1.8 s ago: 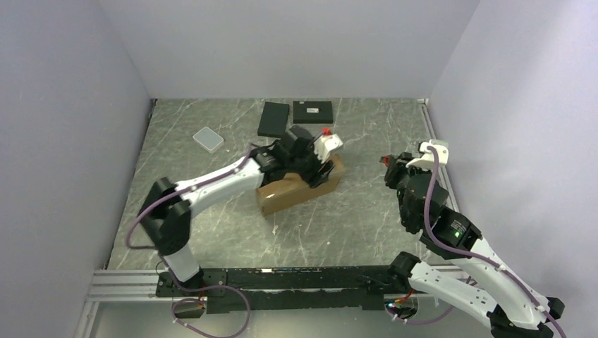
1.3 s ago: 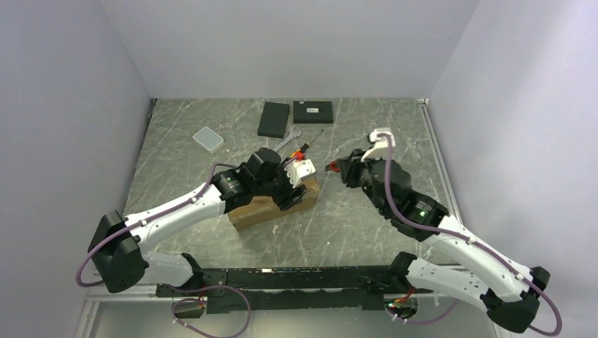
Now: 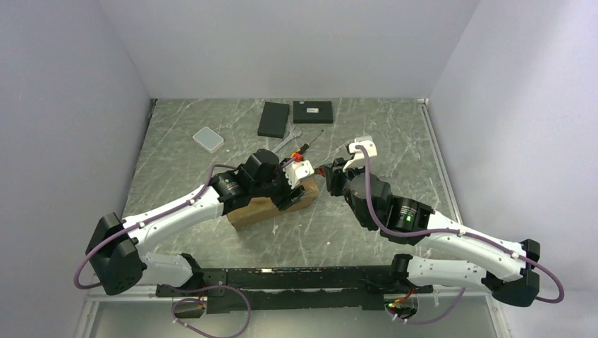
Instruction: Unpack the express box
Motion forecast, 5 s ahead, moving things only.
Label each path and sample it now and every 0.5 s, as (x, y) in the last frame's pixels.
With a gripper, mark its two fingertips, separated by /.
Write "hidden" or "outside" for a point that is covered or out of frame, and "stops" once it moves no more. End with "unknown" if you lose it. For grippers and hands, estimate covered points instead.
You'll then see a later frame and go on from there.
red utility knife: (320, 171) (320, 174) (320, 176) (320, 181) (321, 185) (323, 187) (323, 186) (337, 172) (376, 161) (360, 171) (356, 171)
robot's left gripper: (293, 183)/(300, 199) (293, 183)/(300, 199) (293, 183)/(300, 199) (291, 180)/(299, 196) (292, 181)/(300, 196) (292, 180)/(300, 196) (292, 181)/(300, 196) (293, 179)/(301, 194) (276, 165)/(289, 171) (247, 179)/(251, 165) (259, 176)/(263, 164)
robot's right gripper: (326, 164)/(332, 163) (323, 168)/(330, 166) (323, 170)/(329, 169) (322, 176)/(328, 175) (322, 180)/(328, 179) (323, 184)/(329, 183) (322, 185)/(329, 183) (328, 158)/(336, 157) (381, 158)/(388, 159) (362, 167)/(369, 167) (360, 167)/(367, 167)

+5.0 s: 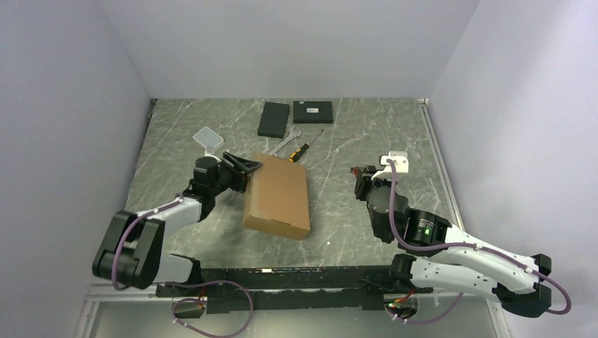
brown cardboard box: (278, 196) (297, 200) (295, 201) (299, 201) (303, 200) stops
red utility knife: (356, 171) (351, 175) (340, 174) (329, 172) (328, 165) (308, 165) hidden hidden hidden hidden hidden
robot's left gripper: (257, 176)/(261, 164) (267, 194)/(280, 177) (227, 193)/(245, 179) (259, 194)/(267, 188) (273, 205)/(283, 199) (257, 154)/(258, 153) (267, 161)/(267, 161) (267, 168)/(267, 168) stops
robot's right gripper: (361, 167)/(367, 167) (355, 170)/(362, 171) (340, 168)/(346, 167) (329, 166)/(334, 165) (326, 154)/(331, 153) (312, 160)/(318, 157) (278, 172)/(284, 170) (272, 172)/(277, 169) (269, 173)/(274, 170) stops

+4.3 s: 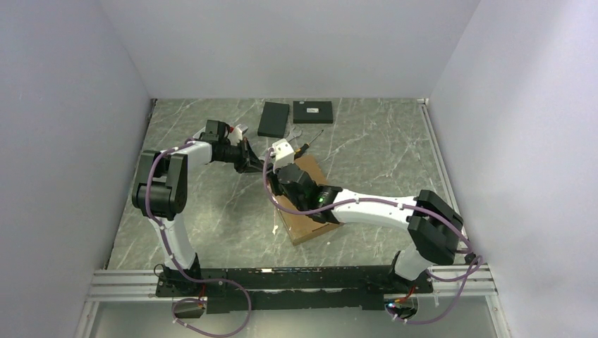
robot's left gripper: (267, 170)/(267, 170) (268, 170)/(268, 170) (267, 170)/(267, 170) (267, 170)/(267, 170) (267, 171)/(267, 171) (267, 171)/(267, 171) (263, 168)/(266, 166) (258, 180)/(269, 173) (267, 188)/(274, 183) stops
robot's right gripper: (268, 174)/(273, 171) (267, 176)/(272, 173) (268, 178)/(273, 175) (269, 180)/(275, 177) (271, 187)/(276, 184) (274, 197)/(280, 194) (278, 203)/(283, 200) (278, 203)/(283, 200) (279, 203)/(285, 200) (281, 204)/(287, 201) (285, 214)/(291, 211)

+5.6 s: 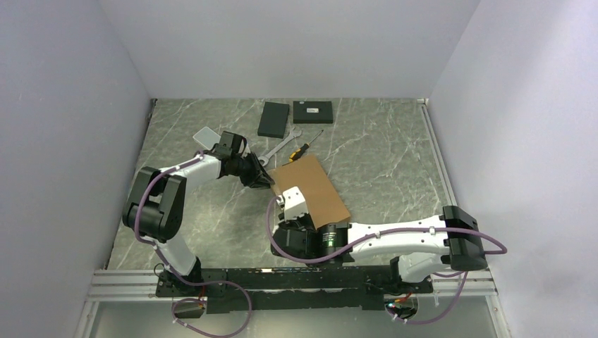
brown cardboard box: (310, 197) (310, 197) (310, 197) (309, 197) (309, 197) (307, 196) (309, 197) (307, 199) (302, 188) (297, 187) (296, 187)
robot's left gripper: (270, 184)/(272, 183) (270, 184)/(272, 183) (270, 184)/(272, 183) (270, 184)/(272, 182) (263, 186)/(273, 181) (257, 154)/(271, 149) (277, 167)/(287, 162) (271, 183)/(280, 178) (274, 217)/(285, 212) (266, 182)/(282, 180) (262, 177)/(275, 171)
robot's right gripper: (290, 223)/(296, 220) (293, 229)/(299, 226) (296, 232)/(302, 230) (297, 229)/(303, 226) (289, 189)/(295, 187) (358, 182)/(364, 182) (360, 204)/(366, 205) (352, 191)/(358, 191) (323, 140)/(328, 139) (355, 148)/(362, 149) (346, 172)/(352, 173)

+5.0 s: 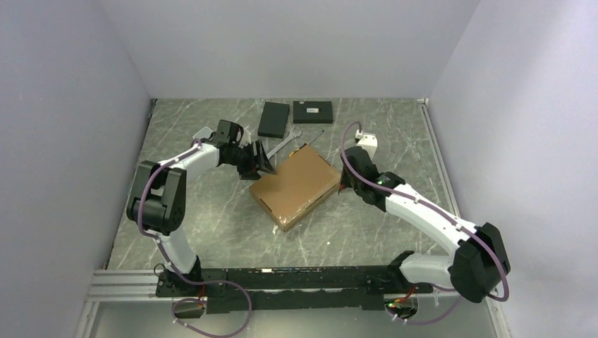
red utility knife: (342, 186) (327, 174) (331, 166) (323, 173) (323, 173) (323, 174) (322, 175) hidden hidden hidden hidden
robot's left gripper: (262, 178)/(275, 172) (255, 201)/(268, 195) (277, 196)/(288, 208) (296, 218)/(297, 235) (303, 210)/(305, 221) (309, 209)/(312, 218) (310, 209)/(312, 216) (311, 206)/(312, 211) (304, 200)/(312, 216) (270, 196)/(284, 197) (299, 203)/(305, 213)
robot's right gripper: (345, 173)/(350, 174) (323, 160)/(329, 160) (332, 151)/(337, 151) (326, 162)/(332, 163) (325, 163)/(331, 163) (326, 162)/(332, 163) (324, 164)/(330, 164) (321, 172)/(327, 172) stops

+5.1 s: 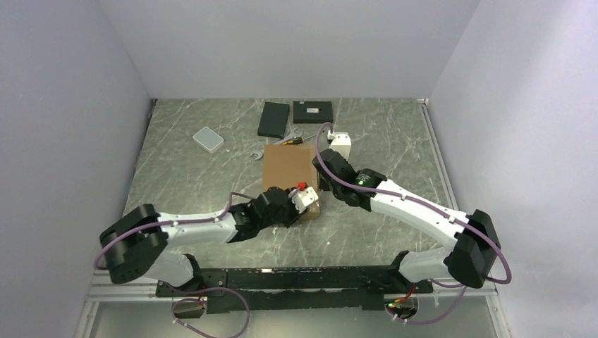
robot's left gripper: (301, 203)/(305, 210) (298, 201)/(307, 216) (303, 199)/(311, 210) (304, 201)/(310, 209) (307, 201)/(312, 207) (307, 201)/(312, 207) (306, 199)/(315, 209) (297, 204)/(308, 217) (292, 195)/(306, 212) (288, 195)/(301, 214) (263, 203)/(279, 220)
robot's right gripper: (322, 175)/(328, 175) (322, 176)/(328, 176) (324, 176)/(330, 176) (326, 179)/(332, 179) (327, 189)/(333, 189) (329, 195)/(335, 195) (330, 197)/(336, 197) (340, 161)/(347, 161) (387, 164)/(393, 164) (390, 175)/(394, 172) (382, 173)/(386, 170)

